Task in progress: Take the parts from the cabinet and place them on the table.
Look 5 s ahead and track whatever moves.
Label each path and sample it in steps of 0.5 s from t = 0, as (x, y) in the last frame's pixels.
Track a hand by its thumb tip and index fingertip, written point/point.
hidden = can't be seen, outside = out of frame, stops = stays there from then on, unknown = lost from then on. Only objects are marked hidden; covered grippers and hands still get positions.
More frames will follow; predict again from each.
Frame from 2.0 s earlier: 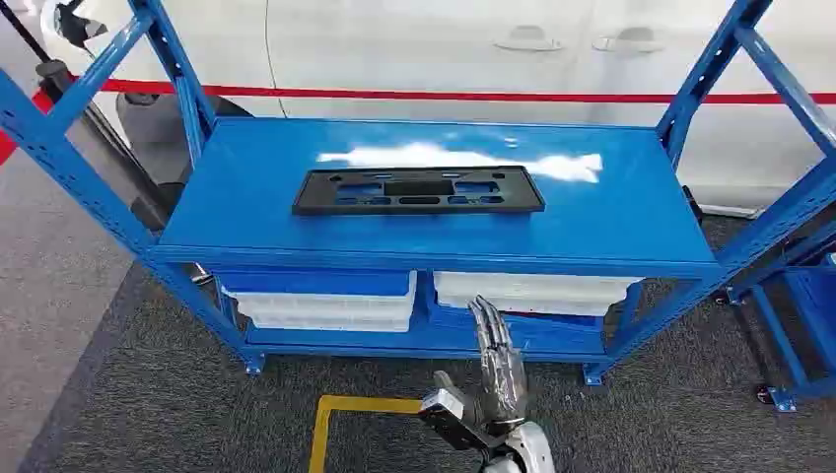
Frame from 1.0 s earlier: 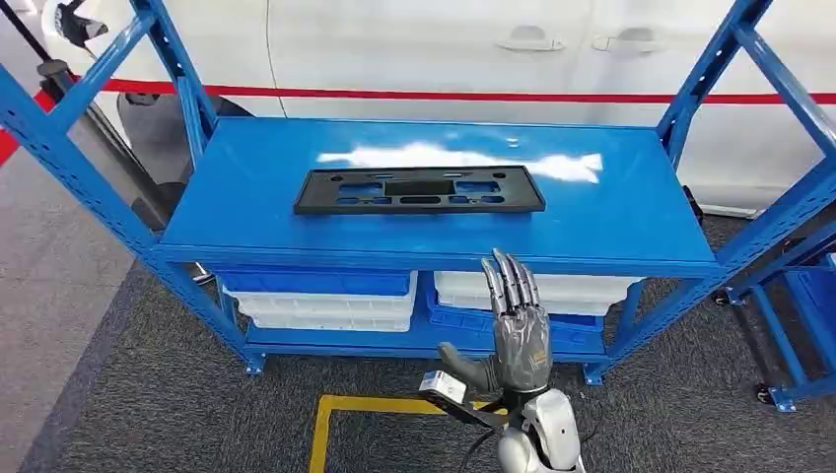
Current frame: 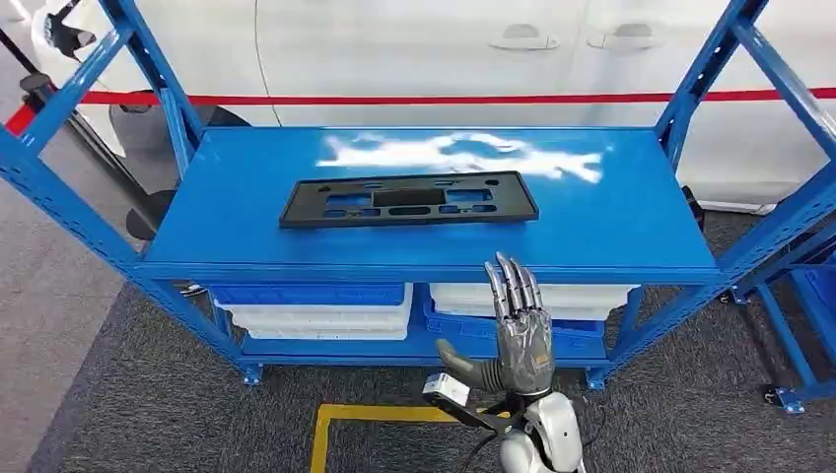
black license plate holder: (409, 199) (426, 199) (435, 199) (427, 201) (420, 203) (442, 206) (443, 215) (444, 233) (454, 257) (442, 264) (445, 260)
right robot hand: (440, 341)/(487, 264) (443, 337)/(484, 264) (450, 327)/(486, 258) (453, 325)/(484, 259) (450, 332)/(480, 265) (448, 337)/(475, 270) (444, 342)/(470, 274) (437, 342)/(456, 273) (428, 339)/(437, 269) (411, 328)/(414, 257) (416, 302)/(419, 238)

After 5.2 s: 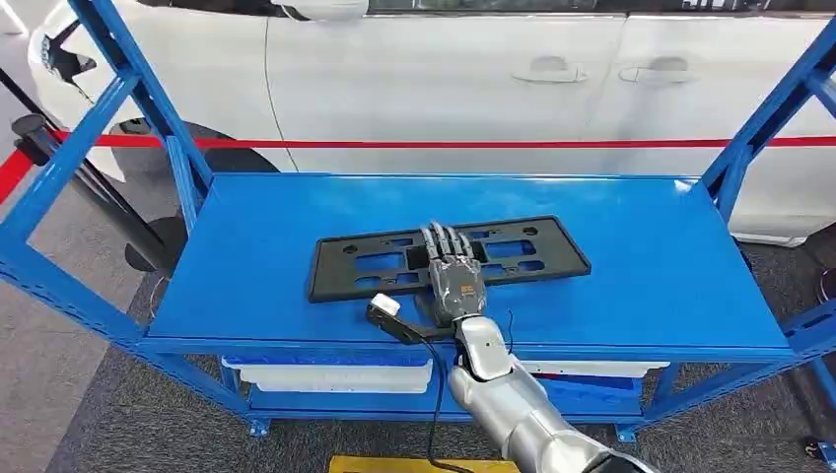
black license plate holder: (448, 257) (454, 248) (459, 238) (463, 227) (474, 118) (551, 124) (563, 152) (562, 163) (567, 164) (572, 165) (576, 152)
right robot hand: (421, 290)/(425, 230) (435, 279)/(439, 231) (449, 268)/(453, 233) (460, 257)/(464, 231) (455, 174)/(488, 163) (485, 198)/(525, 176) (492, 227)/(531, 199) (492, 238)/(532, 208) (494, 241)/(535, 210) (496, 243)/(538, 213) (496, 234)/(538, 204)

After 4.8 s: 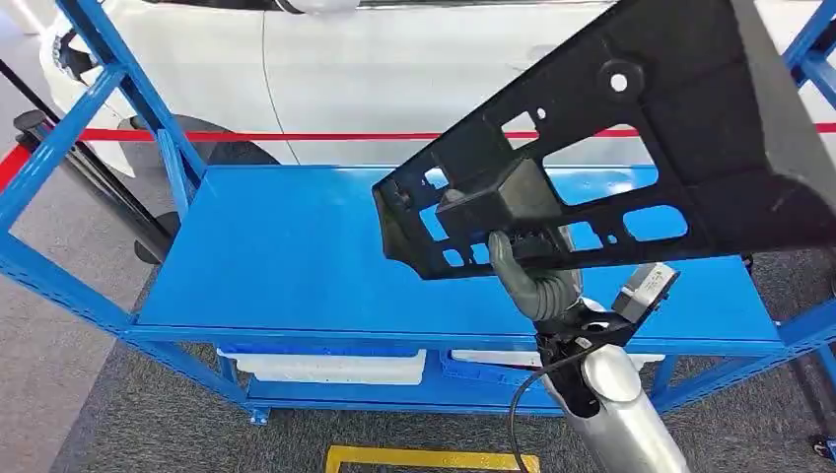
black license plate holder: (577, 154) (575, 149) (572, 122) (567, 131) (568, 140) (565, 145) (572, 133) (568, 127) (567, 122) (567, 118) (567, 114)
right robot hand: (496, 235)/(538, 205) (496, 231)/(538, 201) (492, 203)/(534, 175) (489, 212)/(531, 184) (488, 219)/(530, 190) (486, 226)/(528, 197) (490, 213)/(532, 185) (483, 205)/(526, 178) (482, 200)/(525, 173) (482, 195)/(525, 169) (482, 190)/(525, 164)

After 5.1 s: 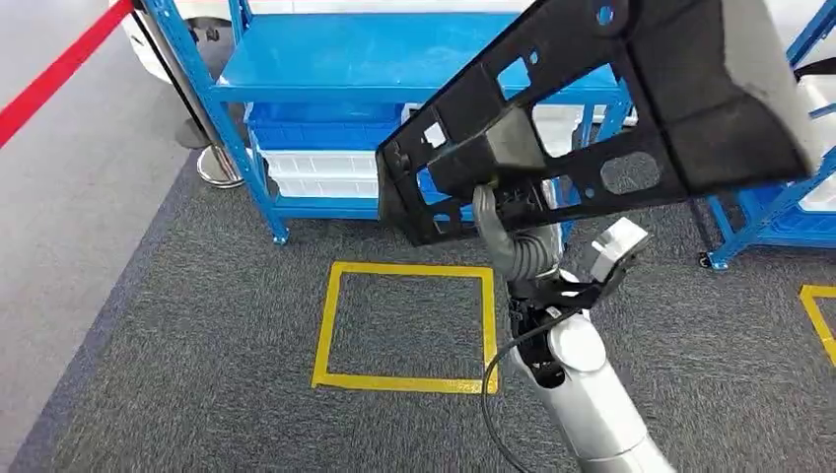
black license plate holder: (567, 114) (580, 137) (601, 165) (626, 194) (639, 211) (638, 216) (641, 221) (650, 227) (664, 236) (676, 238) (688, 240)
right robot hand: (482, 189)/(525, 163) (494, 204)/(537, 180) (519, 221)/(562, 200) (548, 237)/(593, 219) (561, 246)/(606, 230) (559, 248)/(606, 233) (562, 250)/(609, 237) (573, 256)/(620, 244) (591, 266)/(637, 254) (604, 269)/(649, 257) (616, 271)/(661, 261)

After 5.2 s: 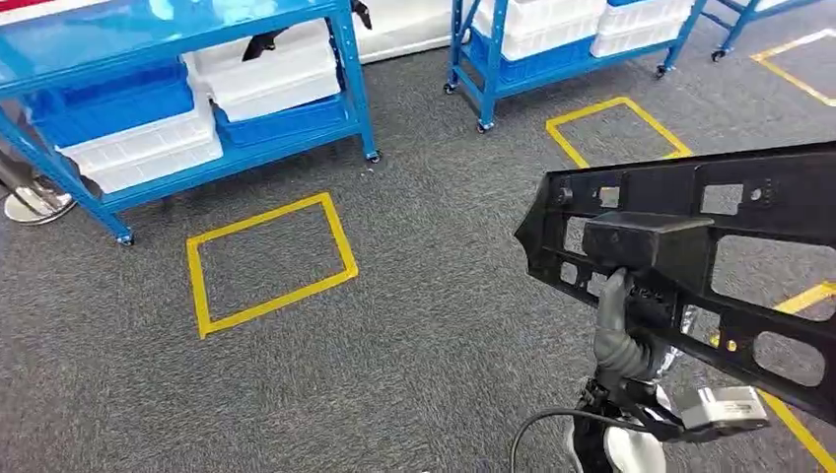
black license plate holder: (692, 240) (705, 258) (714, 269) (720, 270) (725, 270) (726, 270) (725, 269) (726, 268) (729, 268) (734, 269) (741, 268)
right robot hand: (620, 272)/(666, 263) (630, 284)/(677, 277) (639, 292)/(686, 287) (647, 292)/(694, 288) (653, 293)/(700, 289) (653, 294)/(700, 290) (654, 291)/(701, 287) (655, 290)/(702, 288) (660, 288)/(707, 286) (665, 288)/(712, 286) (669, 287)/(716, 287)

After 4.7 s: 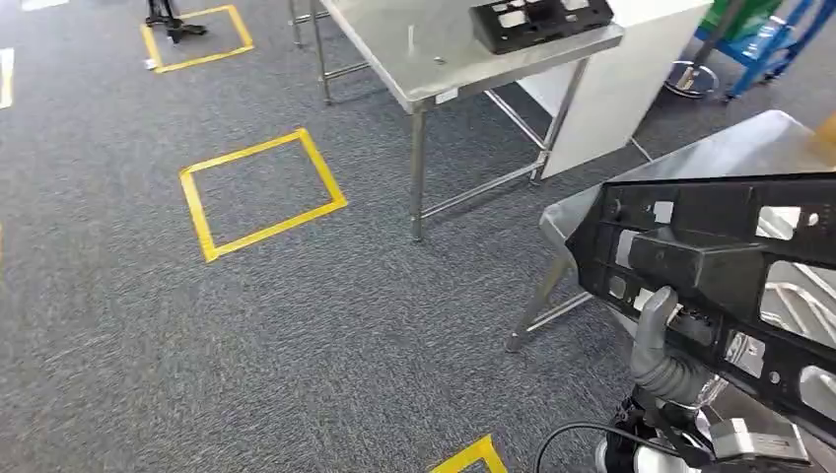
black license plate holder: (735, 269) (745, 268) (784, 281) (788, 299) (792, 317) (785, 320) (773, 320) (738, 320) (722, 320) (713, 294) (711, 287)
right robot hand: (666, 289)/(713, 287) (671, 286)/(718, 286) (713, 295)/(763, 290) (717, 300)/(771, 294) (722, 305)/(778, 297) (722, 307)/(780, 299) (720, 309)/(778, 301) (705, 311)/(758, 304) (694, 311)/(743, 307) (690, 309)/(739, 306) (687, 311)/(734, 308)

